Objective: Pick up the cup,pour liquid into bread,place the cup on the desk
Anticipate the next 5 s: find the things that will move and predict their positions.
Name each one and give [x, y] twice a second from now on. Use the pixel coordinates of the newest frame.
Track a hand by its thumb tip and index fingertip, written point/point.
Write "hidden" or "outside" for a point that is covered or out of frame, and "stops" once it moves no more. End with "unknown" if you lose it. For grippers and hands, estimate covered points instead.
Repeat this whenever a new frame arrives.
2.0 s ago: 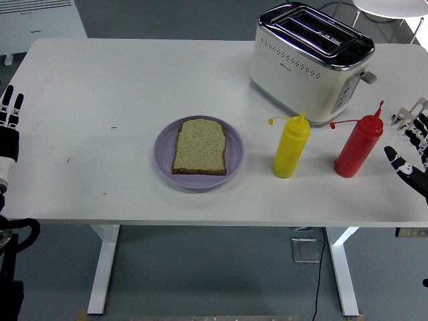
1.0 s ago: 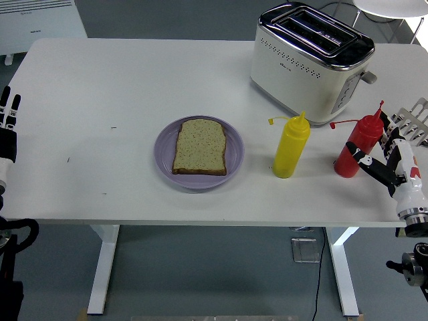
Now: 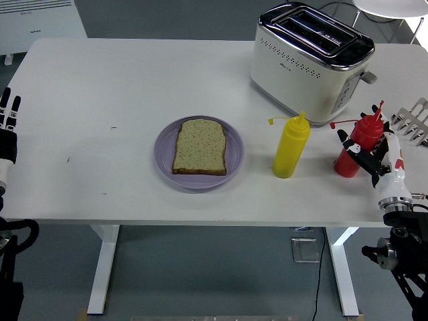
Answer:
red squeeze bottle: [359, 144] [360, 144] [366, 140] [374, 138] [393, 94] [403, 43] [342, 11] [298, 15] [306, 20] [301, 36] [290, 41]
right robot hand: [340, 132]/[362, 114] [338, 132]/[358, 112] [350, 137]/[359, 113] [356, 135]/[366, 110] [372, 92]/[381, 64] [379, 41]/[385, 7] [314, 19]/[312, 4] [280, 35]/[281, 2] [294, 42]/[277, 9] [291, 58]/[269, 28] [280, 63]/[256, 34]
left robot hand: [18, 97]/[8, 88] [19, 100]/[9, 91] [19, 100]/[9, 91] [18, 98]/[7, 90] [15, 97]/[5, 88] [13, 96]/[2, 87] [12, 96]/[1, 87] [13, 98]/[3, 90] [11, 98]/[1, 89] stops

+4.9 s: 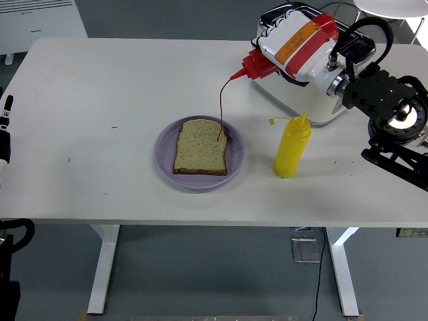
red squeeze bottle: [287, 49] [301, 11] [302, 4] [302, 0] hidden [420, 32] [413, 69] [417, 99] [410, 114] [410, 127] [409, 138]
right robot hand: [278, 70]/[253, 42] [288, 36]/[265, 3] [290, 19]/[273, 1] [291, 9]/[277, 0] outside [415, 13]/[404, 9] [425, 51]/[411, 35] [415, 87]/[420, 57] [401, 102]/[409, 79] [399, 115]/[406, 98] [396, 125]/[403, 112]
left robot hand: [11, 96]/[0, 88] [9, 96]/[0, 87] [10, 97]/[0, 88] [12, 98]/[1, 89] [14, 98]/[3, 90] [15, 98]/[5, 89] [16, 98]/[6, 90] [18, 98]/[8, 90] [19, 99]/[9, 90] stops

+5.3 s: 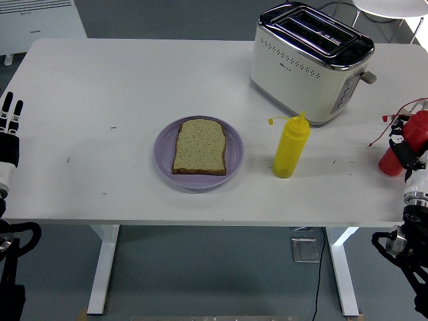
right robot hand: [393, 129]/[400, 117] [389, 137]/[395, 122] [393, 136]/[409, 120] [397, 133]/[423, 119] [401, 140]/[427, 124] [411, 149]/[427, 131] outside outside outside outside outside

